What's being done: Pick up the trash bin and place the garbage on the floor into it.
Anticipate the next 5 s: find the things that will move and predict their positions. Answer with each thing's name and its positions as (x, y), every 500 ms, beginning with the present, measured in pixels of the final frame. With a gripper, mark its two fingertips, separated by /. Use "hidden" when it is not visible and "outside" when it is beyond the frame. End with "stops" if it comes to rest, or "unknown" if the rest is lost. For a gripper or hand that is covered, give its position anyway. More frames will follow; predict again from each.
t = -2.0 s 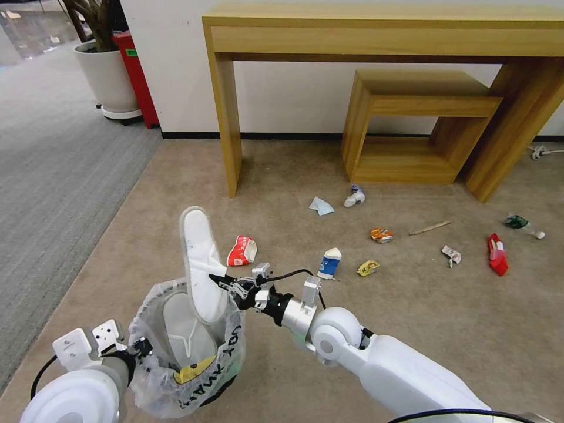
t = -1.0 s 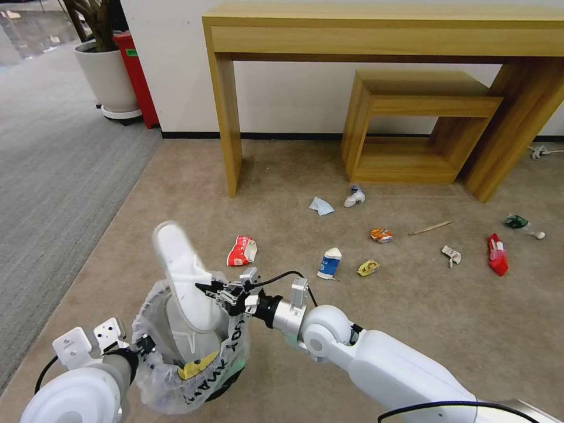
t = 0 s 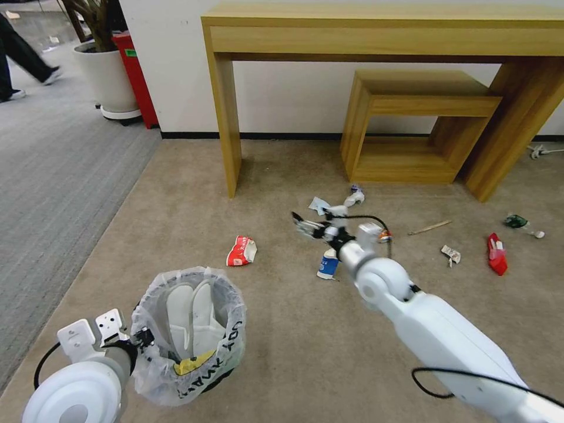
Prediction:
trash bin with plastic liner: (189, 336) (198, 337) (197, 339) (195, 338) (182, 339) (155, 344) (137, 344) (132, 343) (132, 340) stops
white slipper: (206, 323) (213, 324) (214, 325) (212, 324) (199, 324) (173, 328) (155, 330) (151, 328) (152, 325) (156, 324) (157, 326)
crushed red paper cup: (241, 251) (241, 251) (241, 257) (240, 266) (239, 272) (238, 273) (238, 274) (237, 288) (234, 319) (232, 330) (232, 329)
blue and white paper cup: (330, 264) (330, 264) (330, 270) (331, 281) (332, 288) (332, 288) (332, 289) (335, 305) (343, 343) (346, 356) (345, 353)
robot's left gripper: (145, 331)/(145, 331) (154, 332)/(155, 332) (154, 333)/(155, 333) (151, 335)/(152, 335) (142, 334)/(142, 334) (101, 337)/(101, 337) (88, 337)/(89, 337) (81, 340)/(82, 340) (82, 339)/(83, 339) (92, 337)/(92, 337) (88, 337)/(89, 337)
robot's right gripper: (319, 209)/(289, 213) (358, 231)/(327, 233) (370, 254)/(338, 258) (367, 255)/(335, 259) (367, 255)/(334, 261) (362, 250)/(331, 256) (345, 248)/(314, 256) (321, 249)/(292, 258) (320, 247)/(291, 257) (325, 248)/(296, 257) (291, 289)/(261, 298)

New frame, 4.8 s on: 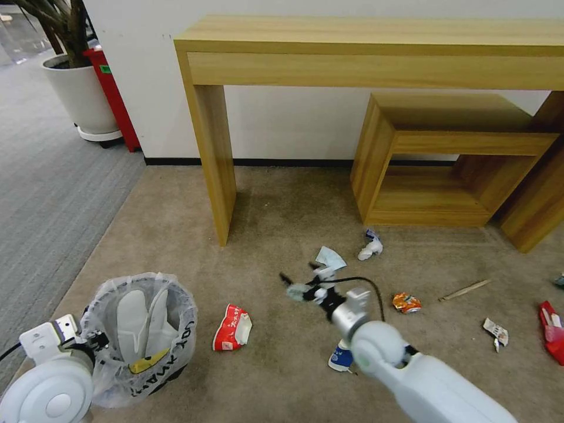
trash bin with plastic liner: (139, 339) (132, 341) (124, 342) (123, 345) (122, 347) (124, 351) (127, 351) (128, 349) (130, 350) (133, 351) (143, 346)
white slipper: (159, 325) (152, 327) (145, 328) (144, 330) (144, 332) (146, 335) (149, 335) (150, 334) (152, 335) (155, 336) (165, 331)
crushed red paper cup: (232, 329) (232, 329) (232, 329) (232, 329) (232, 329) (232, 329) (234, 330) (235, 330) (236, 308) (236, 286) (199, 278)
robot's left gripper: (92, 337)/(93, 336) (88, 339)/(89, 339) (74, 342)/(75, 342) (75, 346)/(75, 346) (73, 348)/(73, 348) (76, 352)/(77, 351) (79, 352)/(80, 352) (80, 350)/(81, 349) (81, 349)/(82, 349) (85, 352)/(85, 351) (103, 349)/(103, 349)
robot's right gripper: (304, 271)/(275, 282) (271, 305)/(238, 311) (251, 322)/(217, 328) (238, 322)/(204, 326) (259, 315)/(227, 320) (258, 326)/(228, 332) (267, 329)/(238, 336) (258, 329)/(237, 334) (247, 327)/(243, 328) (237, 299)/(237, 299) (236, 234)/(236, 234)

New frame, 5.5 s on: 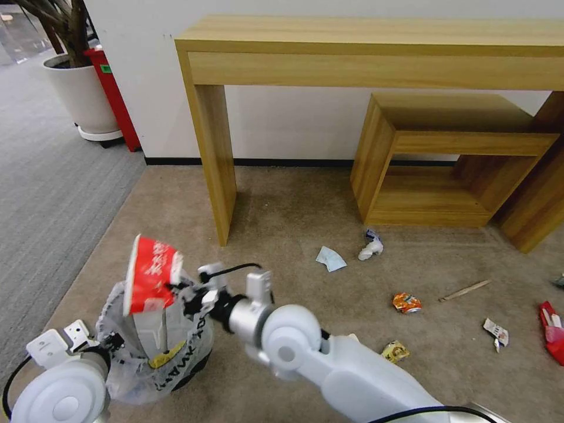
trash bin with plastic liner: (155, 339) (150, 331) (148, 330) (151, 333) (171, 331) (200, 327) (210, 329) (215, 332) (214, 339) stops
white slipper: (177, 324) (173, 317) (168, 315) (170, 318) (190, 317) (219, 314) (229, 316) (234, 319) (232, 326) stops
crushed red paper cup: (152, 275) (152, 304) (158, 312) (162, 329) (177, 340) (204, 339) (214, 341) (219, 345) (217, 352) stops
robot's left gripper: (112, 340)/(112, 340) (103, 334)/(103, 333) (104, 333)/(105, 333) (106, 337)/(107, 337) (115, 330)/(115, 330) (160, 323)/(161, 323) (172, 319)/(173, 319) (173, 327)/(174, 326) (172, 334)/(173, 334) (172, 337)/(172, 337) (174, 340)/(175, 340)
robot's right gripper: (172, 281)/(172, 281) (162, 309)/(162, 309) (171, 317)/(171, 317) (182, 304)/(160, 313) (306, 224)/(273, 228) (382, 278)/(347, 279) (408, 317)/(370, 317) (407, 345)/(370, 345) (381, 352)/(347, 356) (371, 350)/(339, 357) (358, 346)/(327, 353)

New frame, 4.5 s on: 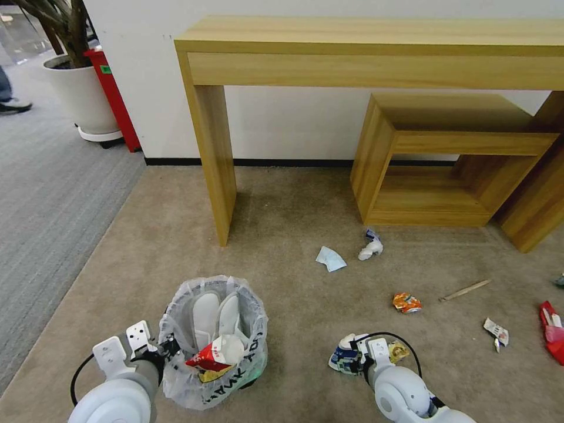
blue and white paper cup: (345, 353) (343, 351) (340, 348) (338, 341) (327, 330) (278, 303) (241, 297) (225, 314) (219, 319) (207, 320) (200, 318)
robot's right gripper: (371, 350)/(339, 357) (358, 346)/(327, 353) (348, 347)/(320, 354) (338, 346)/(327, 348) (332, 329)/(332, 329) (279, 259)/(278, 259) (222, 312)/(222, 312) (215, 327)/(212, 330) (223, 316)/(208, 334) (233, 304)/(208, 328) (238, 278)/(212, 298)

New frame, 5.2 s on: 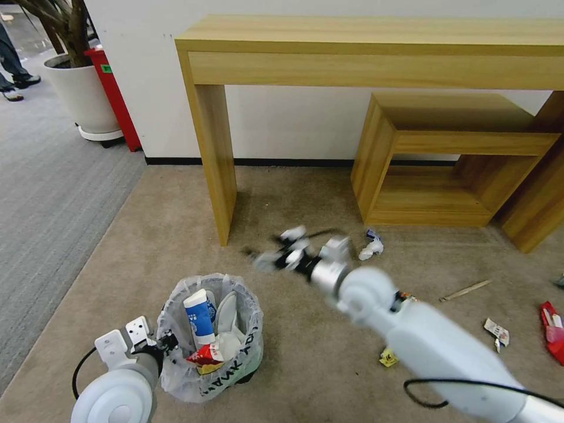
trash bin with plastic liner: (211, 338) (222, 334) (229, 332) (231, 334) (233, 333) (233, 333) (234, 335) (234, 336) (235, 340) stops
white slipper: (227, 325) (240, 323) (247, 323) (248, 325) (250, 324) (250, 324) (251, 326) (251, 327) stops
crushed red paper cup: (215, 350) (226, 349) (231, 348) (232, 351) (234, 350) (234, 350) (234, 352) (235, 353) (235, 358) stops
blue and white paper cup: (199, 317) (212, 315) (220, 314) (222, 315) (223, 315) (223, 315) (223, 316) (224, 318) stops
robot's left gripper: (169, 333)/(170, 333) (178, 325)/(178, 325) (188, 324)/(189, 323) (189, 325)/(190, 325) (191, 324)/(192, 324) (192, 324)/(192, 324) (192, 327)/(192, 327) (193, 329)/(193, 329) stops
robot's right gripper: (275, 236)/(247, 248) (387, 249)/(354, 252) (428, 259)/(389, 258) (429, 266)/(389, 263) (428, 267)/(388, 265) (431, 263)/(390, 262) (411, 267)/(372, 268) (409, 272)/(371, 272) (410, 271)/(373, 272) stops

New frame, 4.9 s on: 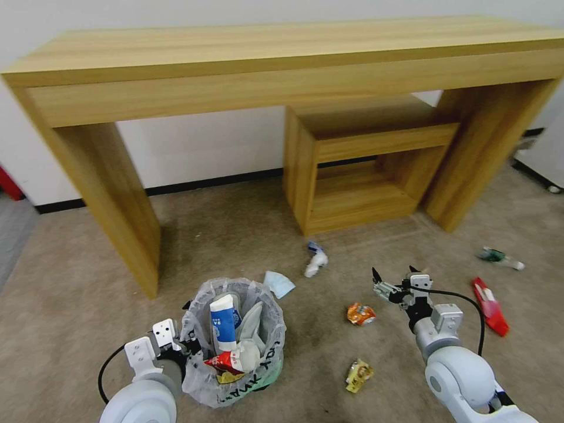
trash bin with plastic liner: (234, 342) (232, 339) (227, 337) (219, 334) (202, 325) (193, 322) (192, 326) (193, 328) (196, 330) (201, 333) (204, 336)
white slipper: (251, 332) (249, 330) (245, 327) (239, 323) (222, 315) (212, 312) (210, 315) (212, 318) (215, 320) (219, 323) (222, 326)
crushed red paper cup: (234, 359) (233, 356) (229, 354) (223, 350) (208, 341) (199, 336) (198, 339) (200, 341) (202, 344) (205, 347) (208, 350)
blue and white paper cup: (224, 323) (221, 321) (217, 319) (210, 316) (193, 308) (183, 306) (182, 309) (184, 311) (187, 313) (191, 315) (194, 318)
robot's left gripper: (192, 333)/(192, 333) (189, 331)/(190, 331) (186, 331)/(187, 331) (177, 326)/(178, 326) (159, 319)/(160, 319) (149, 320)/(150, 319) (149, 322)/(150, 322) (153, 325)/(153, 325) (155, 326)/(155, 326) (159, 329)/(160, 329) (163, 332)/(164, 331)
robot's right gripper: (410, 268)/(373, 269) (402, 264)/(365, 267) (398, 266)/(362, 269) (399, 259)/(362, 264) (355, 255)/(325, 256) (300, 255)/(271, 255) (292, 268)/(264, 266) (285, 271)/(258, 269) (298, 280)/(272, 278) (302, 281)/(276, 281) (289, 283)/(265, 286)

